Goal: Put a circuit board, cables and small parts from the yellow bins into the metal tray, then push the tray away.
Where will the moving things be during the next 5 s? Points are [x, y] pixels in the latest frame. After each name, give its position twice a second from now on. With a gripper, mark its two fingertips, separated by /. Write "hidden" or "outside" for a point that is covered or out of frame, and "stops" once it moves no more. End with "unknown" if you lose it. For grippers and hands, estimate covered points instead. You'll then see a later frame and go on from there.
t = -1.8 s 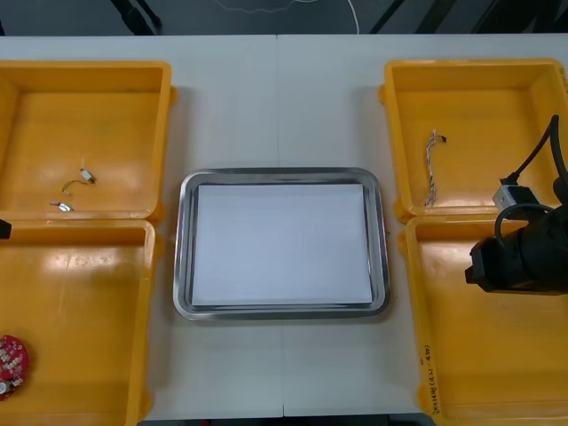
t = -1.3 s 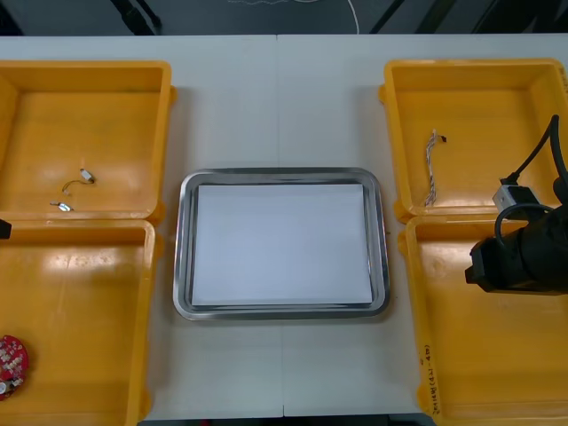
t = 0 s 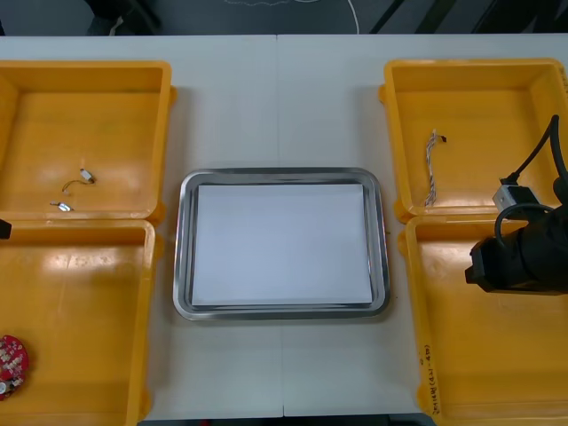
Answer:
robot's left gripper: [13, 232]/outside [13, 232]/outside [13, 232]/outside [13, 232]/outside [13, 232]/outside [13, 238]/outside outside outside outside outside outside
robot's right gripper: [462, 279]/[494, 281] [462, 279]/[494, 281] [462, 279]/[494, 281] [462, 279]/[494, 281] [462, 279]/[494, 281] [462, 279]/[494, 281] [463, 286]/[495, 287] [478, 279]/[504, 265] [485, 271]/[503, 249] [489, 269]/[503, 247] [500, 275]/[514, 252]

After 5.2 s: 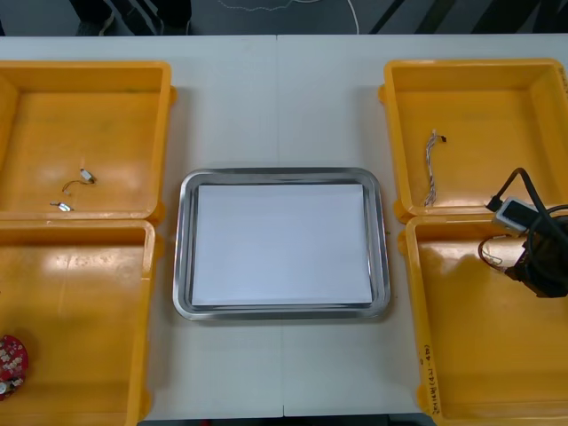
red round circuit board: [3, 367] [3, 367] [3, 367] [3, 367] [3, 367] [3, 370] [8, 369] [18, 356] [29, 331] [52, 318] [67, 310]
red, black and yellow cable: [515, 248] [515, 248] [515, 248] [515, 248] [515, 248] [517, 249] [528, 257] [549, 275] [559, 296] [548, 317] [532, 330]
robot's left gripper: outside outside outside outside outside outside outside [7, 357]/[4, 348] [14, 330]/[9, 322] [41, 319]/[37, 311] [51, 317]/[43, 306]
robot's right gripper: [501, 274]/[516, 251] [495, 275]/[510, 252] [490, 282]/[504, 260] [490, 279]/[504, 257] [488, 281]/[503, 259] [494, 272]/[496, 269] [511, 281]/[513, 278] [535, 303]/[537, 299] [556, 348]/[558, 344] [536, 371]/[538, 367] [520, 374]/[524, 362]

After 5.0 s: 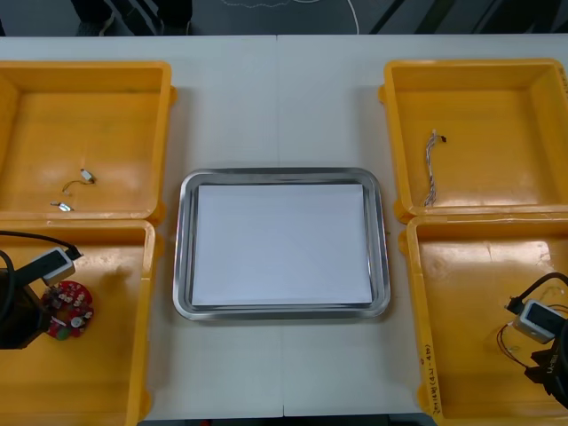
red round circuit board: [67, 310] [66, 310] [66, 310] [66, 310] [66, 310] [66, 310] [66, 310] [66, 310] [66, 310] [68, 310] [56, 305]
robot's left gripper: [51, 317]/[43, 306] [55, 323]/[39, 301] [36, 312]/[18, 291] [39, 313]/[20, 290] [66, 327]/[46, 308] [75, 331]/[55, 313] [75, 335]/[55, 317] [78, 335]/[58, 318] [78, 338]/[58, 321] [82, 342]/[62, 326] [73, 336]/[70, 334]
robot's right gripper: [520, 374]/[524, 362] [513, 366]/[524, 340] [514, 341]/[514, 310] [518, 332]/[514, 300] [526, 327]/[524, 296] [513, 327]/[511, 296] [508, 335]/[505, 305] [497, 341]/[494, 311] [492, 335]/[491, 306] [490, 331]/[489, 302] [489, 328]/[488, 299]

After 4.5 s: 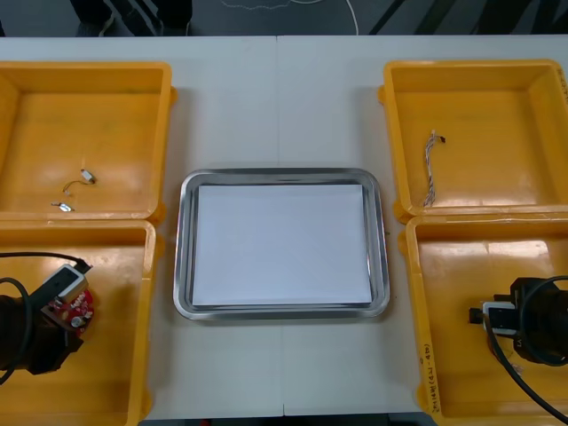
red round circuit board: [68, 310] [56, 305] [43, 300] [25, 291] [28, 255] [75, 215] [144, 210] [184, 221] [203, 238] [216, 253] [225, 259]
red, black and yellow cable: [525, 335] [524, 335] [523, 335] [521, 334] [518, 331] [511, 327] [504, 321] [491, 307] [469, 294] [449, 279] [439, 268]
robot's left gripper: [82, 342]/[62, 326] [73, 336]/[70, 334] [62, 329]/[59, 327] [21, 331]/[18, 328] [30, 283]/[26, 280] [89, 245]/[85, 243] [161, 242]/[157, 241] [188, 254]/[184, 252] [207, 274]/[203, 272] [221, 291]/[217, 290] [233, 295]/[229, 293]
robot's right gripper: [490, 331]/[489, 302] [489, 328]/[488, 299] [488, 325]/[487, 310] [487, 321]/[487, 320] [493, 323]/[493, 322] [482, 315]/[482, 314] [482, 307]/[482, 307] [478, 296]/[479, 295] [458, 281]/[459, 281] [445, 266]/[445, 266] [439, 257]/[440, 257]

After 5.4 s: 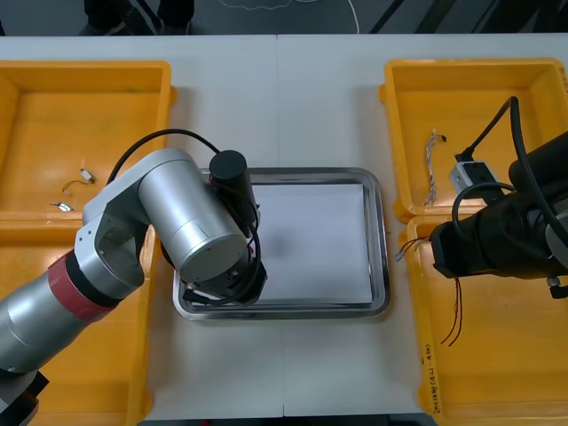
red, black and yellow cable: [440, 268] [440, 268] [440, 268] [437, 267] [421, 264] [406, 260] [363, 267] [328, 269] [312, 271] stops
robot's left gripper: [237, 292]/[233, 291] [242, 289]/[232, 285] [250, 291]/[223, 281] [241, 257]/[211, 248] [202, 221]/[171, 215] [140, 182]/[108, 182] [89, 170]/[55, 174] [70, 179]/[37, 187] [62, 185]/[29, 190] [71, 164]/[39, 170] [79, 169]/[49, 175]
robot's right gripper: [441, 258]/[441, 258] [440, 258]/[441, 258] [441, 258]/[441, 258] [440, 259]/[441, 259] [426, 251]/[427, 251] [394, 246]/[395, 246] [343, 260]/[344, 259] [312, 256]/[312, 256] [288, 263]/[288, 262] [286, 262]/[286, 261] [284, 272]/[287, 248]

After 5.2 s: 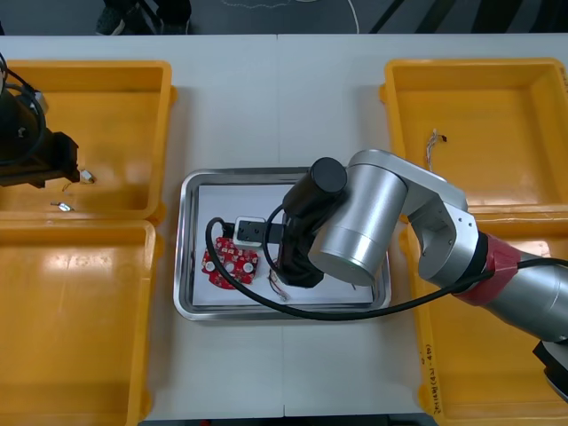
small silver motor with wires: [63, 207] [63, 207] [63, 207] [63, 207] [63, 207] hidden [64, 205] [61, 191] [50, 180] [32, 167] [19, 144]
robot's left gripper: [81, 179]/[52, 183] [77, 188]/[48, 189] [73, 200]/[44, 201] [85, 201]/[58, 202] [87, 208]/[61, 207] [77, 207]/[72, 207] [78, 203]/[72, 203] [75, 184]/[70, 184] [70, 176]/[65, 175] [46, 164]/[40, 164] [32, 131]/[26, 131]
robot's right gripper: [283, 268]/[286, 241] [316, 235]/[323, 208] [363, 188]/[379, 166] [415, 146]/[437, 129] [452, 144]/[478, 132] [453, 155]/[478, 147] [443, 156]/[468, 152] [425, 163]/[449, 161] [423, 169]/[446, 168] [415, 174]/[437, 175] [412, 176]/[435, 177]

